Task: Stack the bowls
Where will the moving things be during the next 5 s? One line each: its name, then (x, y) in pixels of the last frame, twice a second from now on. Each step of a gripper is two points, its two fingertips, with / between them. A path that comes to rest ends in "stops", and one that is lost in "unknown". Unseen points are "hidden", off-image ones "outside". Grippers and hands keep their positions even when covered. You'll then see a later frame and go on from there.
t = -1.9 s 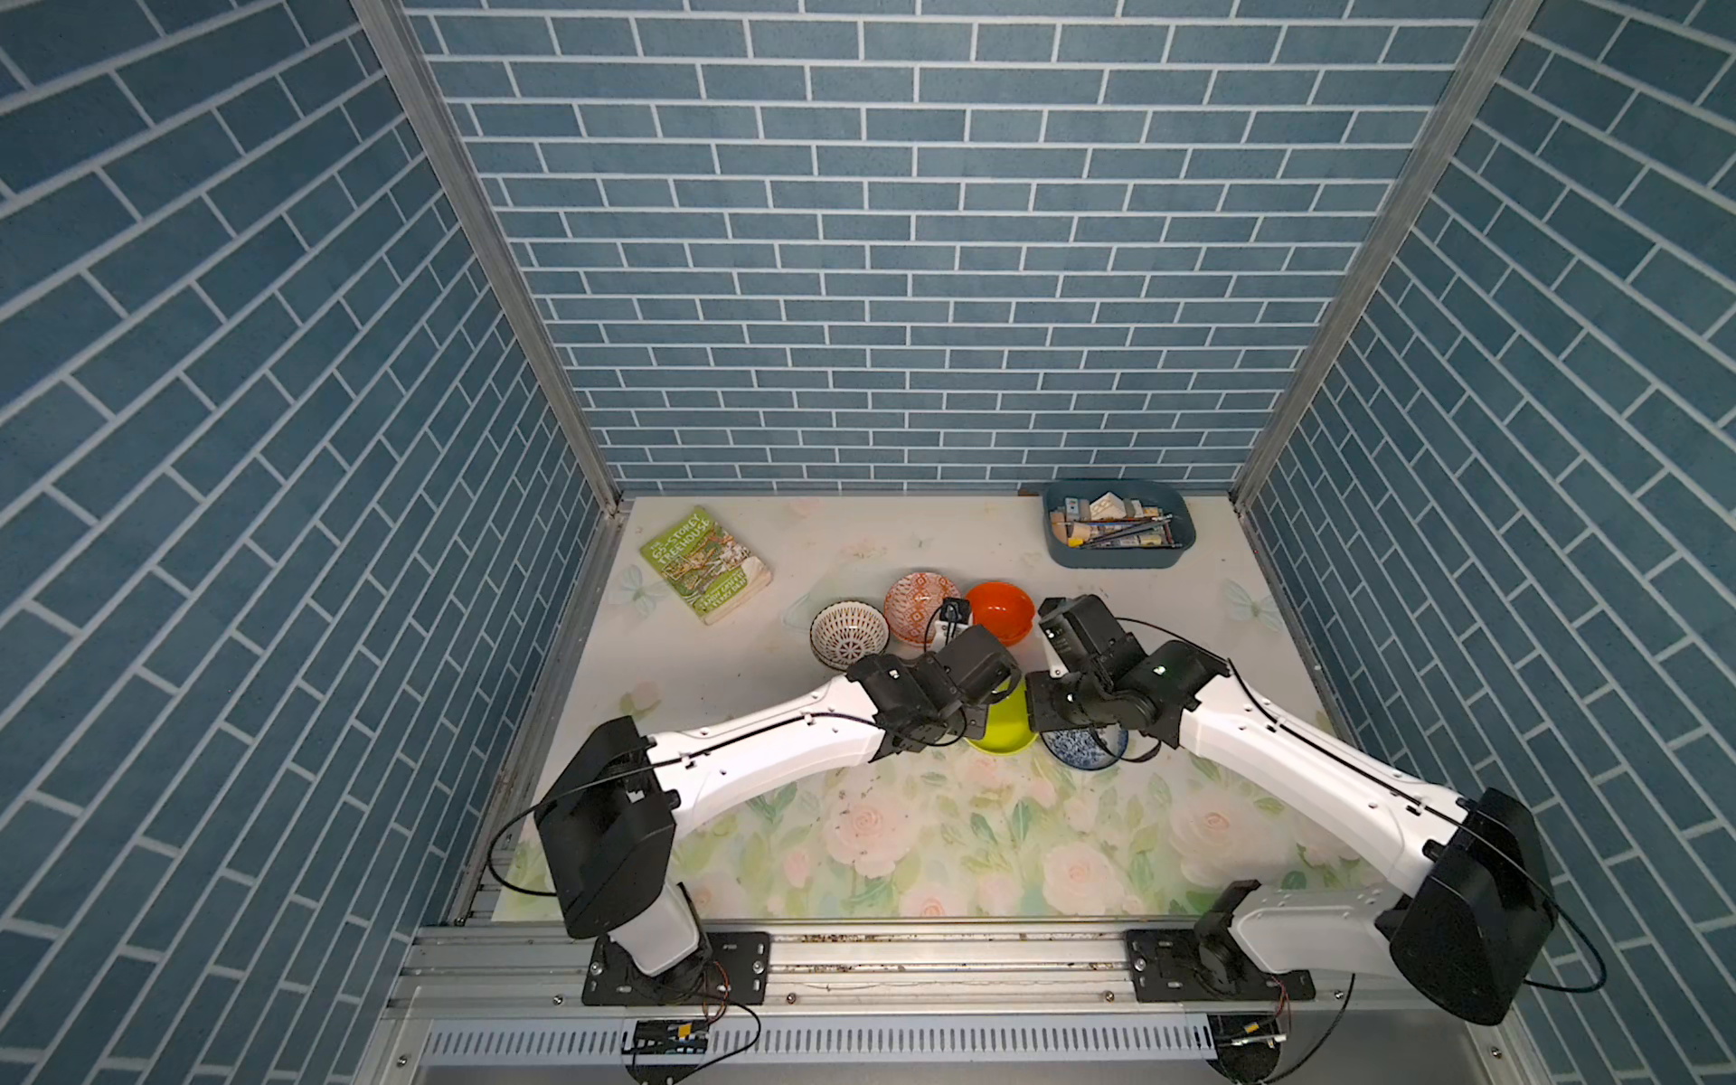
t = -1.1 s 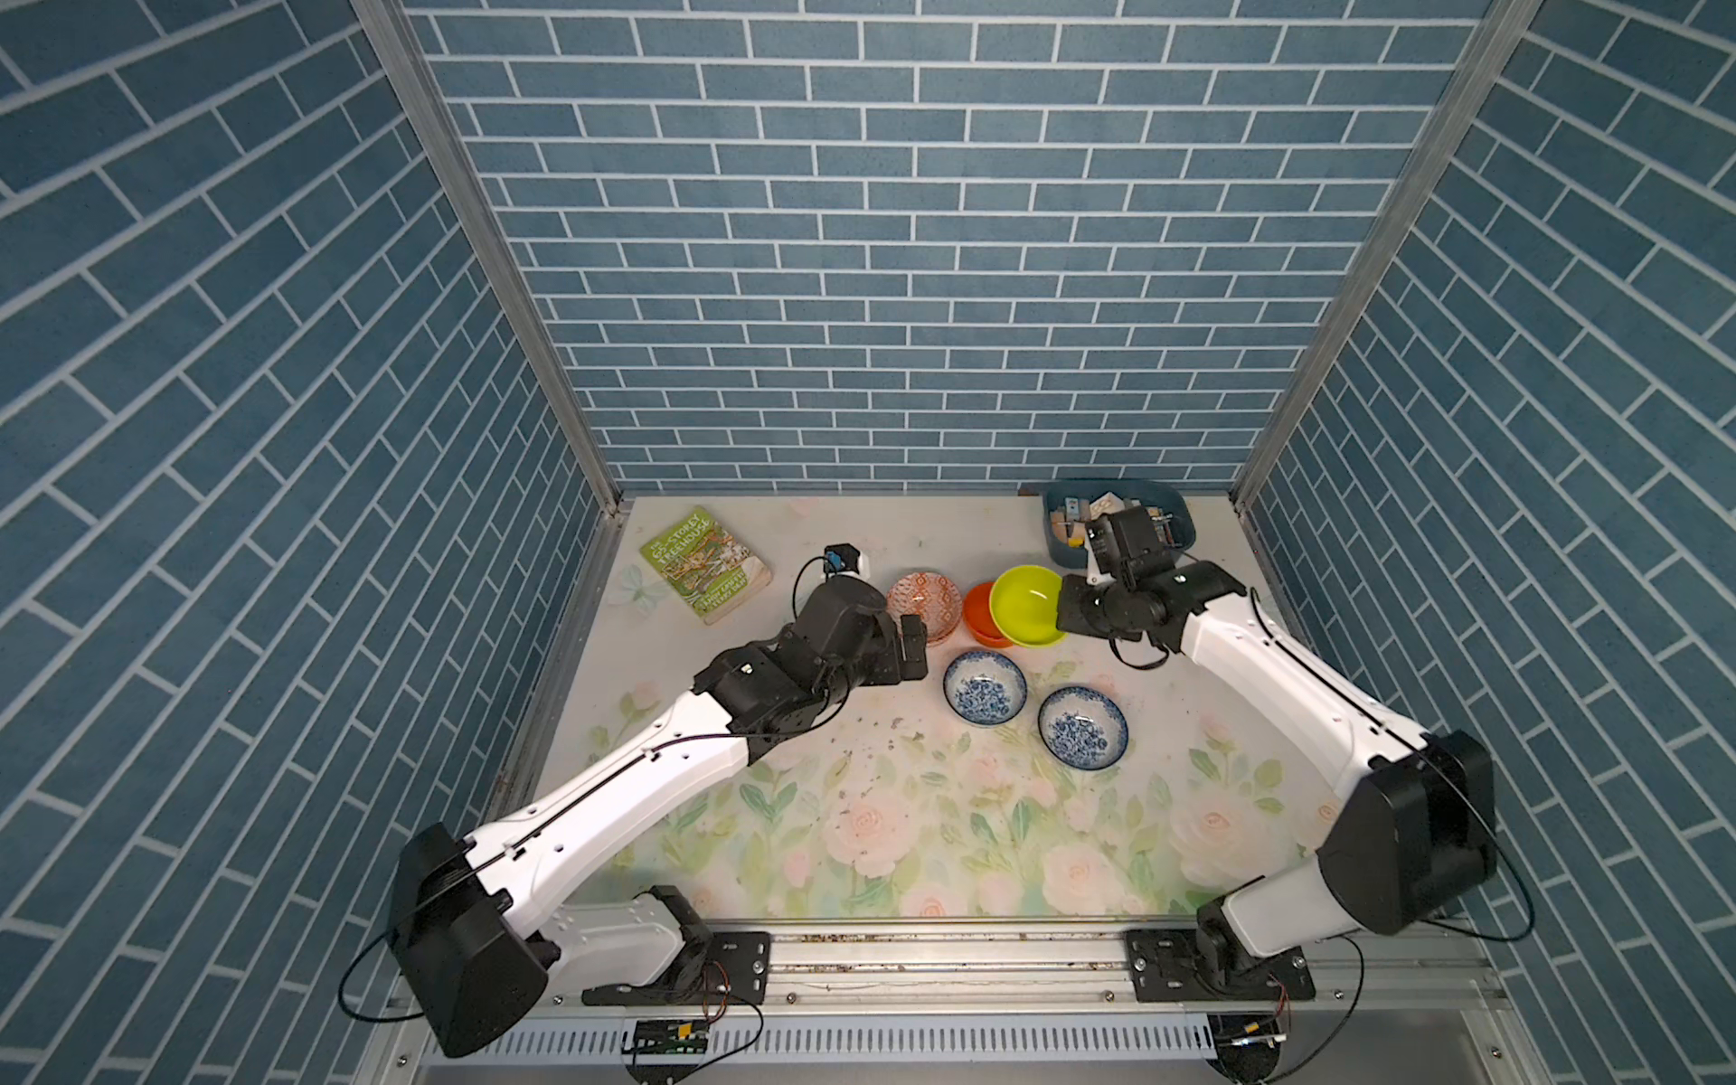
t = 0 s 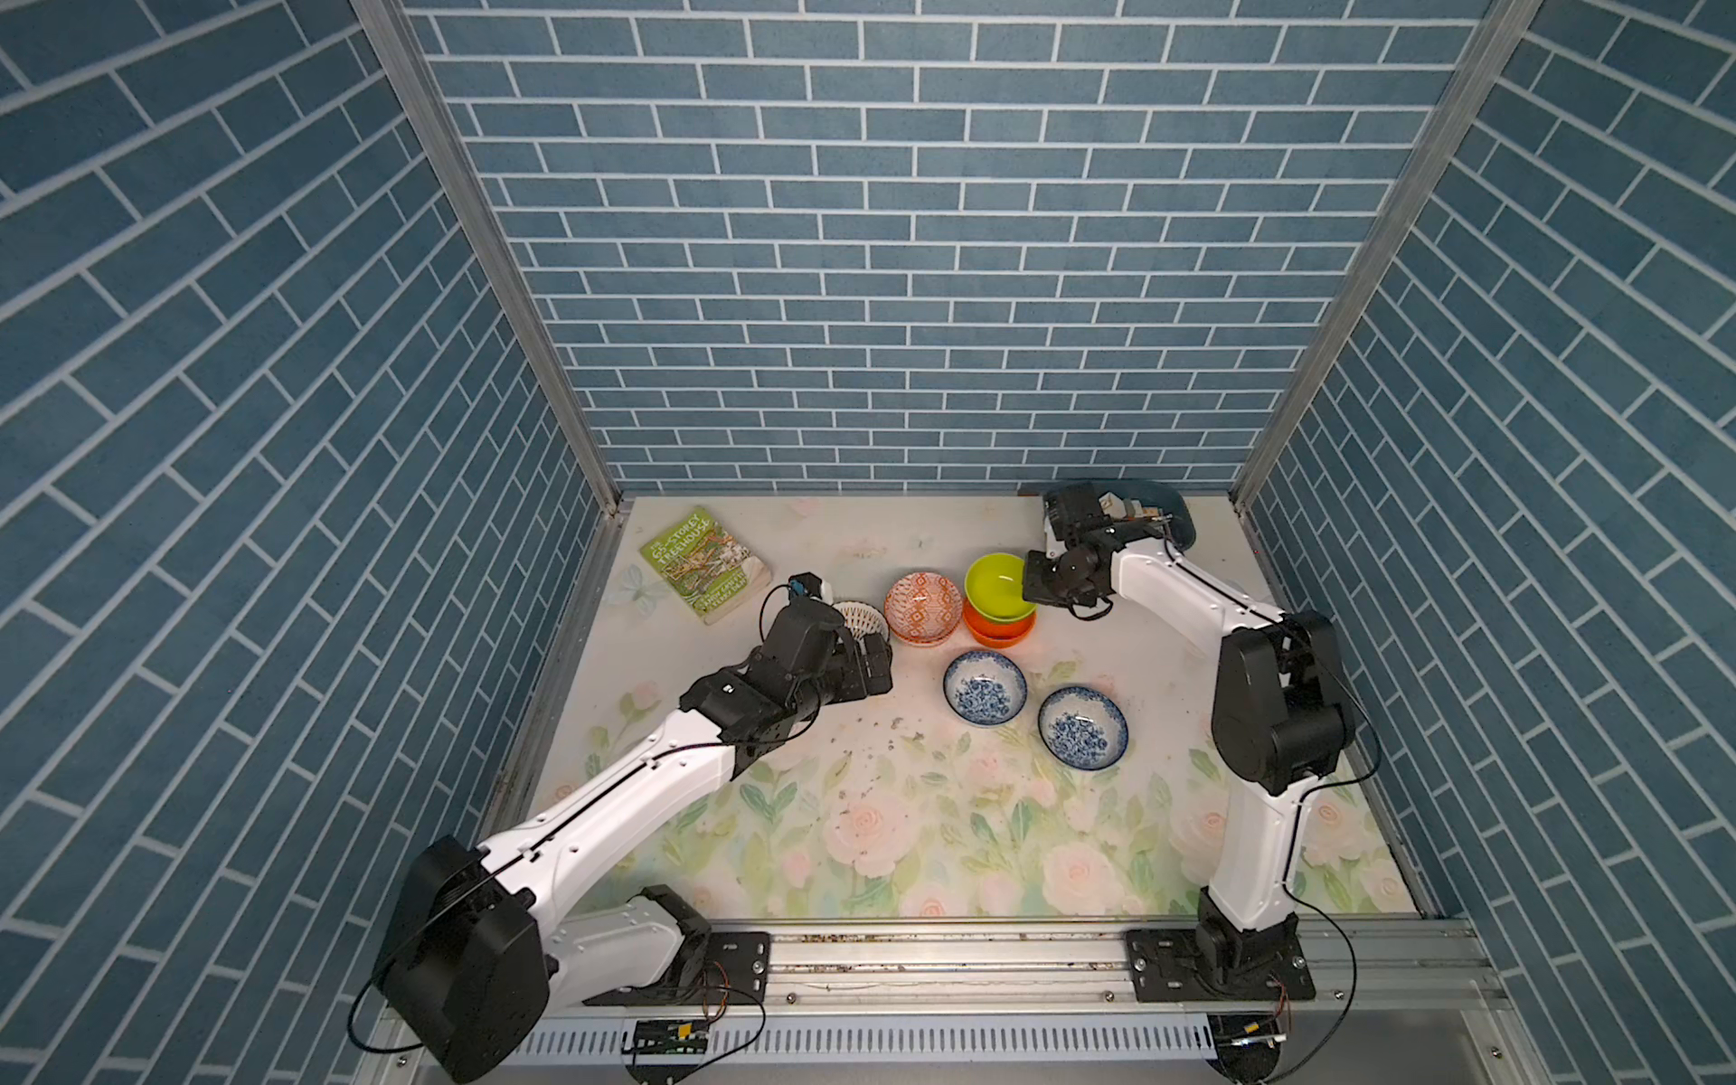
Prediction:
left gripper: (841, 632)/(882, 635) (841, 632)/(884, 635) (841, 632)/(887, 635) (844, 632)/(890, 635) (879, 648)/(917, 656) (949, 667)/(976, 689) (968, 673)/(990, 692) (990, 670)/(1012, 692) stops
right gripper: (1023, 580)/(1031, 594) (1020, 591)/(1031, 602) (1017, 589)/(1028, 605) (1015, 578)/(1017, 613) (1058, 594)/(1050, 629) (1085, 659)/(1077, 692) (1085, 659)/(1077, 692) (1088, 665)/(1080, 700) (1096, 675)/(1090, 711) (1103, 695)/(1101, 726) (1109, 714)/(1111, 742)

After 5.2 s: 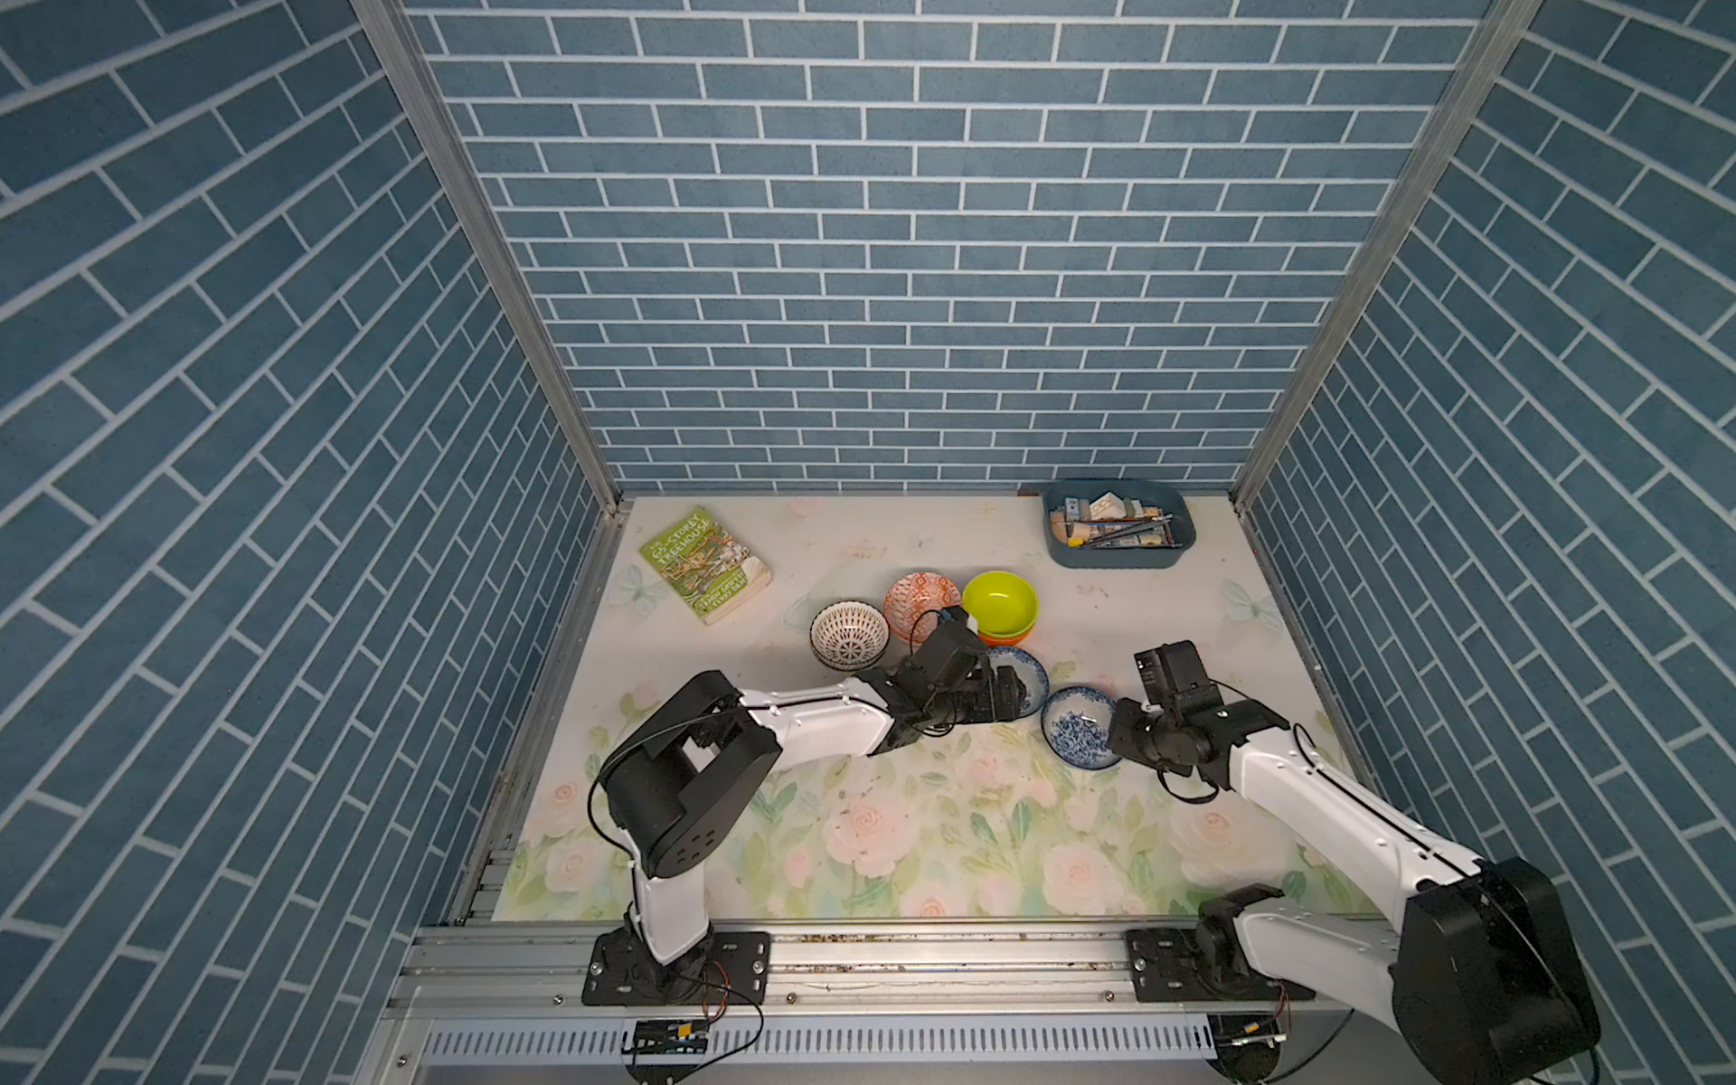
blue and white floral bowl: (1085, 727) (1085, 723) (1094, 717) (1091, 688) (1056, 661) (1028, 656) (1020, 641) (1018, 641) (1016, 649) (1016, 665) (1015, 674)
left gripper: (1004, 667)/(1025, 689) (1006, 672)/(1028, 691) (1006, 673)/(1030, 692) (998, 658)/(1026, 679) (961, 656)/(991, 671) (917, 654)/(954, 659) (893, 649)/(936, 650) stops
right gripper: (1112, 722)/(1115, 749) (1112, 729)/(1120, 744) (1123, 725)/(1131, 739) (1126, 700)/(1132, 712) (1093, 668)/(1099, 681) (1065, 658)/(1071, 671) (1058, 641)/(1064, 655) (1056, 641)/(1061, 655) (1053, 649)/(1059, 663) (1054, 665)/(1059, 679) (1052, 673)/(1058, 686)

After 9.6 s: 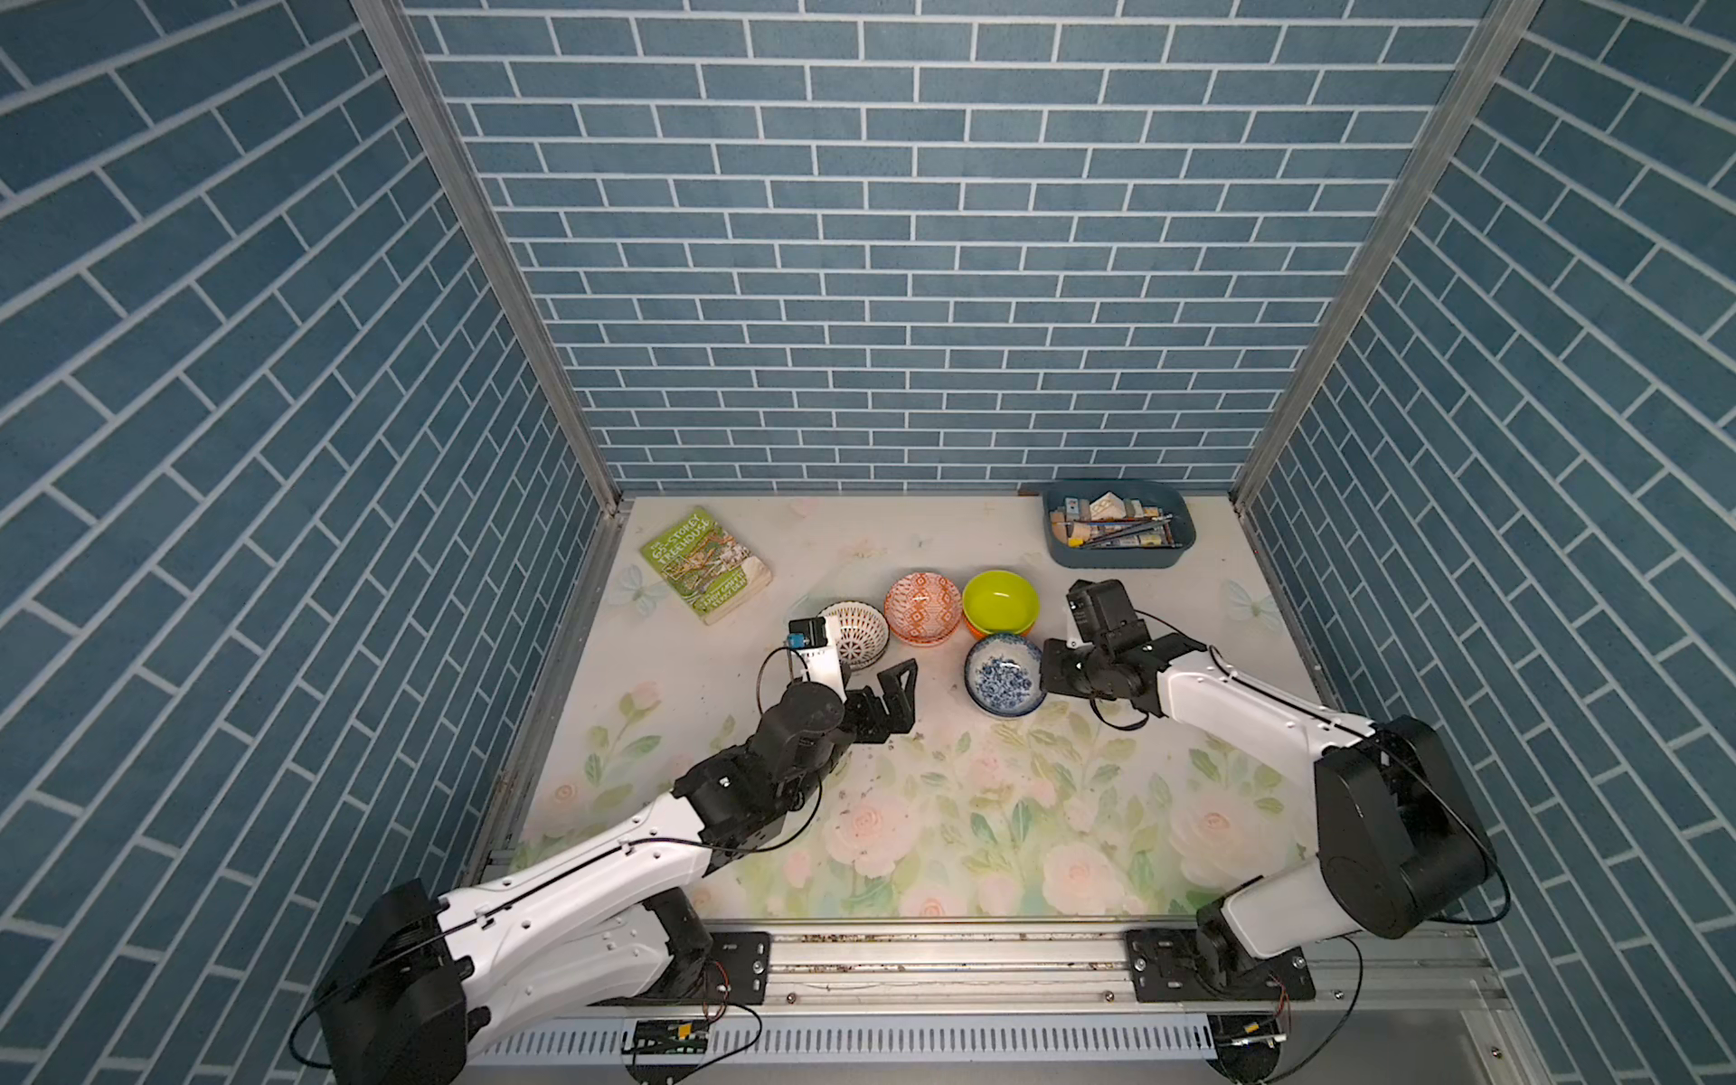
left gripper: (868, 659)/(914, 659) (867, 660)/(914, 660) (866, 661)/(914, 661) (865, 662)/(914, 662) (865, 662)/(914, 662) (865, 662)/(914, 662) (819, 640)/(876, 630) (654, 667)/(727, 636) (641, 666)/(717, 642) (652, 647)/(728, 630) (654, 642)/(730, 627)
right gripper: (1039, 662)/(1044, 678) (1040, 665)/(1045, 680) (1041, 668)/(1046, 682) (1042, 670)/(1048, 684) (1048, 666)/(1048, 690) (1045, 656)/(1038, 683) (1080, 625)/(1081, 650) (1138, 642)/(1209, 660) (1150, 646)/(1232, 655) (1146, 637)/(1227, 641) (1143, 635)/(1225, 636)

